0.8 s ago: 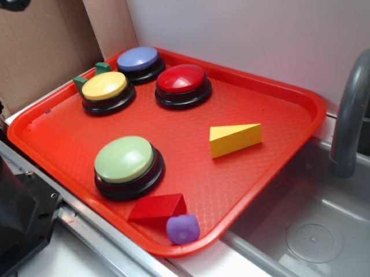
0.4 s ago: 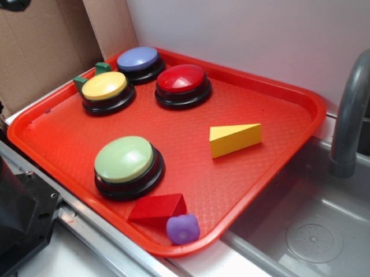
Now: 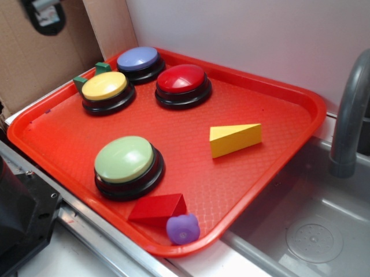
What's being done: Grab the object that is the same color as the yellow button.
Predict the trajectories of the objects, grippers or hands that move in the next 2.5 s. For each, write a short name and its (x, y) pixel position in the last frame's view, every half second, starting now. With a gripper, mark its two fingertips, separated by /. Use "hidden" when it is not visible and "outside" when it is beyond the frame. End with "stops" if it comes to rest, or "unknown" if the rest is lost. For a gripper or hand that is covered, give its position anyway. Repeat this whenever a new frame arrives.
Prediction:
yellow triangular block: (234, 140) (234, 140) (234, 140) (230, 134) (223, 125) (216, 117)
robot's right gripper: (42, 12)/(58, 29) (129, 38)/(145, 63) (186, 87)/(205, 116) (212, 118)/(232, 148) (215, 130)/(234, 155) (205, 122)/(221, 139)

